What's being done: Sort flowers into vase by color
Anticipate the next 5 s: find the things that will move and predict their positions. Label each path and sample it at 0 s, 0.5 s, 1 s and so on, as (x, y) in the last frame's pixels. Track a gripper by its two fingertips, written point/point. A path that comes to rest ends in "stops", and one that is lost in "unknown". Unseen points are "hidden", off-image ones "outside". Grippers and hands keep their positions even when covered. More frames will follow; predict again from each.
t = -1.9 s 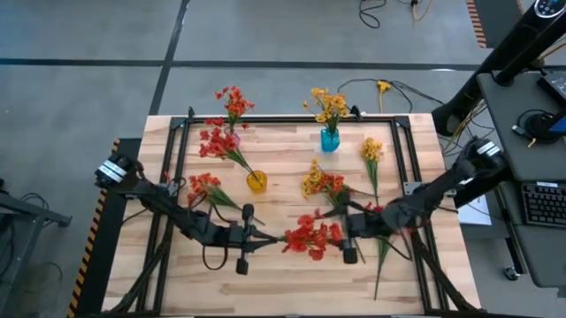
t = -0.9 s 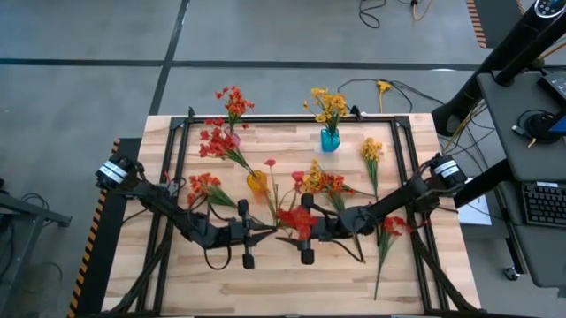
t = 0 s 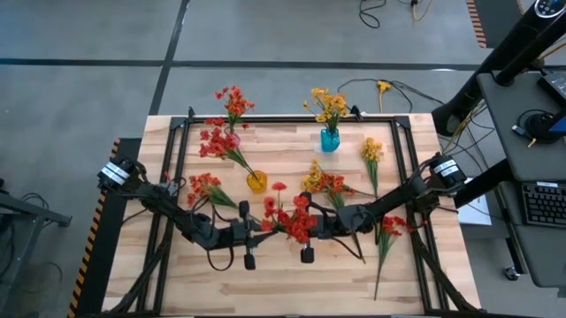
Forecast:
red flower bunch: (287, 219) (280, 200) (273, 180) (268, 163) (269, 158) (270, 153) (272, 148) (272, 141) (269, 146) stops
robot's left gripper: (278, 231)/(278, 232) (275, 231)/(276, 242) (255, 237)/(256, 249) (247, 237)/(249, 247) stops
robot's right gripper: (274, 225)/(274, 225) (274, 222)/(274, 222) (271, 192)/(271, 191) (261, 167)/(261, 166) (261, 162)/(261, 162) (261, 162)/(261, 162) (262, 159)/(262, 158) (262, 153)/(262, 153) (261, 157)/(261, 156) stops

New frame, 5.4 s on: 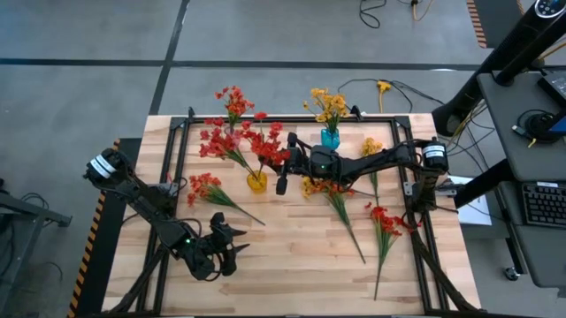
red flower bunch: (265, 147) (265, 148) (264, 149) (265, 150) (269, 151) (273, 152) (280, 155) (285, 158) (285, 157) (281, 159) (279, 158)
robot's right gripper: (259, 158)/(259, 157) (259, 158)/(259, 158) (258, 160)/(258, 159) (258, 160)/(258, 159) (258, 166)/(260, 159) (260, 177)/(263, 163) (267, 181)/(271, 167) stops

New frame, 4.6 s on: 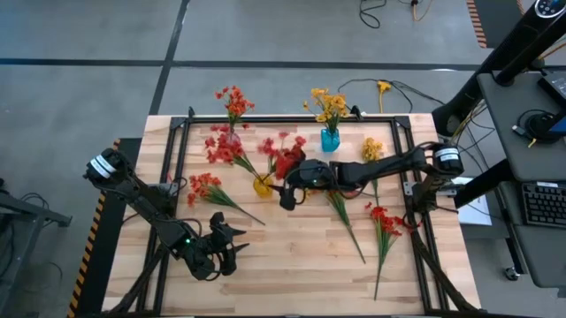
red flower bunch: (280, 160) (279, 157) (272, 166) (269, 175) (268, 179) (267, 178) (268, 170) (270, 163) (266, 166) stops
robot's left gripper: (246, 234)/(249, 244) (246, 234)/(249, 244) (246, 233)/(249, 243) (246, 233)/(249, 243) (246, 233)/(249, 243) (246, 233)/(249, 243) (246, 233)/(249, 243) (246, 233)/(249, 243) (243, 204)/(249, 212) (254, 191)/(260, 200) (259, 179)/(265, 188)
robot's right gripper: (267, 183)/(271, 168) (269, 184)/(273, 169) (268, 189)/(267, 172) (269, 191)/(265, 176) (271, 193)/(266, 178) (270, 192)/(265, 177) (268, 186)/(268, 170) (267, 186)/(268, 170) stops

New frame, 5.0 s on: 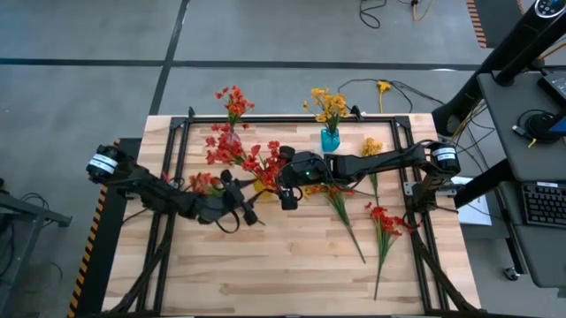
red flower bunch: (265, 168) (262, 171) (259, 175) (254, 181) (257, 185) stops
robot's left gripper: (259, 179)/(265, 188) (263, 173)/(268, 182) (266, 173)/(269, 178) (263, 175)/(268, 183) (260, 183)/(267, 194) (252, 183)/(258, 195) (238, 203)/(243, 216) (225, 237)/(228, 251) (219, 234)/(222, 247) (221, 226)/(225, 238) (223, 235)/(226, 246)
robot's right gripper: (264, 189)/(264, 172) (262, 188)/(262, 171) (262, 188)/(262, 171) (266, 189)/(266, 172) (270, 185)/(271, 168) (277, 181)/(279, 165) (301, 180)/(305, 164) (329, 201)/(335, 187) (295, 232)/(298, 216) (263, 229)/(268, 214) (258, 232)/(262, 219)

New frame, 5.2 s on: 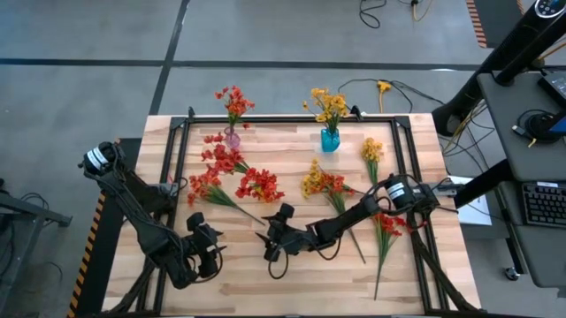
orange flower bunch: (215, 194) (215, 194) (215, 194) (215, 194) (214, 196) (212, 203) (231, 221) (241, 233) (242, 235) (244, 236) (257, 243)
robot's left gripper: (223, 235)/(226, 246) (222, 231)/(226, 242) (217, 222)/(221, 233) (214, 219)/(218, 229) (214, 218)/(218, 228) (214, 218)/(218, 228) (214, 219)/(219, 230) (216, 218)/(220, 229) (217, 219)/(221, 230) (217, 219)/(222, 230) (223, 219)/(228, 230)
robot's right gripper: (256, 232)/(261, 219) (251, 229)/(257, 216) (250, 222)/(255, 210) (250, 221)/(256, 210) (251, 220)/(254, 214) (254, 223)/(254, 222) (274, 235)/(274, 235) (291, 250)/(292, 243) (264, 247)/(265, 235) (264, 241)/(266, 234) (282, 248)/(282, 247)

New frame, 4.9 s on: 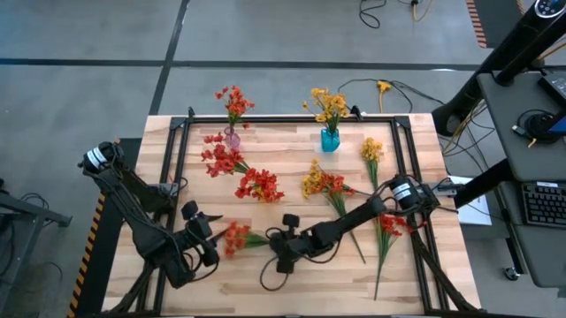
orange flower bunch: (249, 239) (265, 253) (265, 269) (263, 287) (246, 283) (244, 277) (241, 263) (231, 246) (191, 197) (131, 127) (125, 122)
robot's left gripper: (223, 217)/(228, 229) (221, 226)/(225, 239) (224, 243)/(227, 257) (262, 265)/(261, 282) (272, 269)/(269, 286) (275, 251)/(275, 268) (275, 251)/(276, 260) (269, 244)/(269, 244) (237, 196)/(237, 196) (181, 118)/(181, 118) (176, 106)/(176, 106)
robot's right gripper: (274, 245)/(274, 244) (298, 257)/(298, 257) (289, 279)/(289, 278) (284, 277)/(283, 276) (268, 270)/(268, 269) (264, 268)/(264, 267) (265, 268)/(264, 261) (268, 265)/(266, 249) (280, 245)/(279, 228) (277, 227)/(278, 211) (275, 216)/(276, 201)

